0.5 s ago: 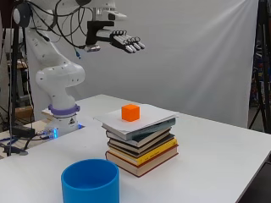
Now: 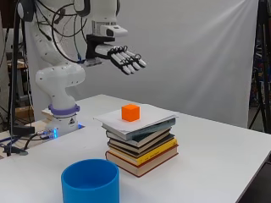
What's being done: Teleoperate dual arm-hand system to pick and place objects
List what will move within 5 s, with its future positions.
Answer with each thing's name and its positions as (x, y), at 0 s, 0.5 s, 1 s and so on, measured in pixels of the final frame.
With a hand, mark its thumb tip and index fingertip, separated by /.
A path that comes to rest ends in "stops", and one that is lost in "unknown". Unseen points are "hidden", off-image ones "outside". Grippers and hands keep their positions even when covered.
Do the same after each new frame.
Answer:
orange cube: (130, 113) (129, 111) (127, 110) (108, 97) (89, 84) (69, 71) (94, 115) (101, 134) (98, 146) (97, 165) (96, 185)
five-fingered robot hand: (134, 64)/(146, 66) (130, 87)/(141, 87) (127, 110)/(137, 108) (113, 96)/(118, 95) (99, 83)/(100, 83) (86, 70)/(81, 70) (99, 114)/(107, 114) (100, 131)/(115, 132) (109, 108)/(123, 110) (128, 71)/(141, 72) (147, 34)/(159, 34)

